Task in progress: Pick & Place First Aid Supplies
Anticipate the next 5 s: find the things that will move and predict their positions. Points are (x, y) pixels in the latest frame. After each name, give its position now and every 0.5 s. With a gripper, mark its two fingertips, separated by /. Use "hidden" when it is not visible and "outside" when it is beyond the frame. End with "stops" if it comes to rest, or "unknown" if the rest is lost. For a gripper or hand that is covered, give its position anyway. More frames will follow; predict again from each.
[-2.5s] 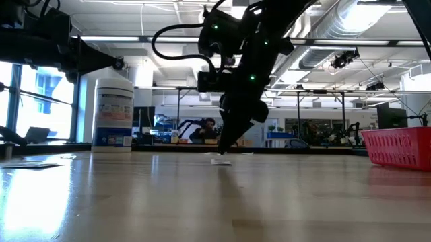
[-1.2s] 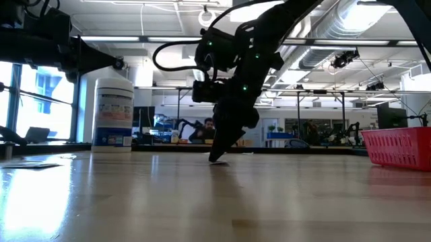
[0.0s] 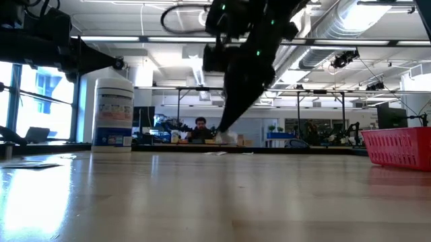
flat square packet: (248, 153) (248, 153) (248, 153) (248, 153) (248, 153) (248, 153) (248, 153) (244, 154) (225, 158) (206, 162) (191, 166)
robot's left gripper: (115, 63)/(115, 63) (115, 64)/(115, 64) (115, 60)/(115, 60) (115, 61)/(115, 61) (115, 61)/(115, 61) (114, 63)/(114, 63) (114, 66)/(114, 66) (113, 68)/(113, 68) (112, 69)/(112, 69) (113, 63)/(113, 63) (108, 88)/(108, 88)
robot's right gripper: (221, 130)/(221, 130) (336, 61)/(336, 61) outside outside outside (262, 105)/(265, 105) (246, 139)/(246, 139) (250, 152)/(250, 152) (242, 159)/(242, 159) (216, 165)/(216, 165) (200, 161)/(200, 161)

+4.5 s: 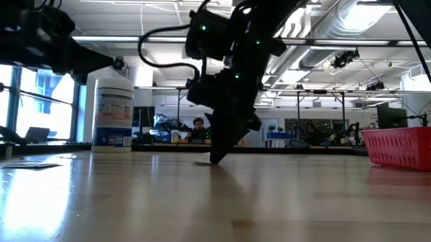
flat square packet: (206, 162) (191, 166) (188, 167) (188, 167) (188, 167) (188, 167) (188, 167) (188, 167) (188, 166) (187, 162) (236, 125)
robot's left gripper: (113, 63)/(113, 63) (108, 88)/(108, 88) (116, 101)/(116, 101) (146, 128)/(146, 128) (173, 146)/(173, 146) (170, 167)/(170, 167) (152, 125)/(152, 125) (152, 108)/(152, 108) stops
robot's right gripper: (216, 165)/(216, 165) (200, 161)/(200, 161) (201, 153)/(201, 153) (210, 157)/(209, 154) (226, 162)/(224, 155) (215, 158)/(212, 149) (168, 152)/(177, 147) (167, 143)/(179, 140) (169, 165)/(183, 161) (181, 187)/(185, 186) (180, 166)/(180, 166)

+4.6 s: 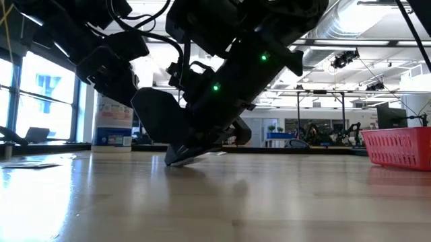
flat square packet: (187, 161) (249, 116) (311, 71) hidden hidden hidden hidden hidden hidden hidden hidden
robot's left gripper: (150, 109)/(150, 109) (151, 109)/(151, 109) (155, 105)/(155, 105) (162, 98)/(162, 98) (162, 98)/(162, 98) (165, 95)/(165, 95) (166, 93)/(166, 93) (167, 95)/(167, 95) (166, 95)/(166, 95) (164, 98)/(164, 98) (161, 101)/(161, 101)
robot's right gripper: (182, 187)/(183, 187) (182, 152)/(182, 152) (289, 85)/(289, 85) outside outside outside outside (321, 48)/(322, 51) (225, 99)/(225, 99) (211, 140)/(211, 140) (217, 145)/(217, 145)

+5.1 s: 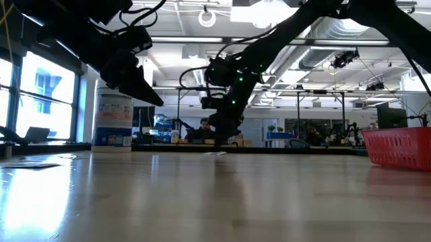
flat bandage packet: (213, 153) (213, 153) (216, 153) (246, 156) (254, 158) stops
robot's left gripper: (161, 101)/(161, 101) (163, 99)/(163, 99) (163, 99)/(163, 99) (163, 99)/(163, 99) (148, 109)/(148, 109) (145, 100)/(145, 100) (147, 99)/(147, 99) (147, 98)/(147, 98) (151, 94)/(151, 94) stops
robot's right gripper: (216, 145)/(217, 145) (221, 144)/(221, 144) (225, 154)/(225, 154) (259, 157)/(259, 157) (268, 144)/(267, 144) (269, 137)/(269, 137) (237, 139)/(240, 137) (236, 143)/(240, 142) (238, 145)/(237, 147) (239, 148)/(235, 148) (246, 163)/(242, 161)

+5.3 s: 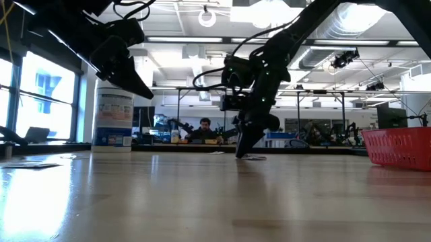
flat bandage packet: (253, 158) (252, 132) (333, 81) hidden hidden hidden hidden hidden hidden hidden hidden
thin white wrapped bandage: (218, 153) (218, 153) (218, 153) (218, 153) (218, 153) (218, 153) (218, 153) (218, 153) (222, 153) (243, 156) (259, 158)
robot's left gripper: (151, 94)/(151, 94) (151, 94)/(151, 94) (152, 94)/(152, 94) (158, 86)/(158, 86) (158, 86)/(158, 86) (158, 86)/(158, 86) (154, 91)/(154, 91) (153, 93)/(153, 93) (153, 93)/(153, 93) (153, 92)/(153, 92) (136, 104)/(136, 104)
robot's right gripper: (249, 170)/(249, 169) (238, 136)/(238, 136) (309, 86)/(309, 86) (406, 137)/(406, 137) (368, 102)/(364, 105) (245, 98)/(247, 100) (210, 137)/(212, 137) (218, 150)/(219, 150) (219, 151)/(220, 151) (245, 156)/(245, 156) (261, 154)/(257, 155)

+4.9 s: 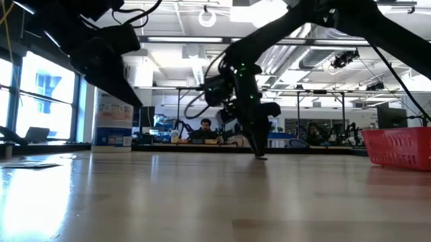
robot's left gripper: (140, 103)/(140, 103) (129, 107)/(129, 107) (129, 107)/(129, 107) (131, 107)/(131, 107) (132, 106)/(132, 106) stops
robot's right gripper: (262, 156)/(259, 157) (250, 126)/(246, 127) (242, 133)/(237, 133) (248, 148)/(241, 147) (259, 158)/(253, 157) (253, 155)/(250, 154) (252, 153)/(249, 153) (250, 156)/(247, 155) (254, 143)/(251, 142) (244, 152)/(245, 151) (243, 153)/(247, 152)

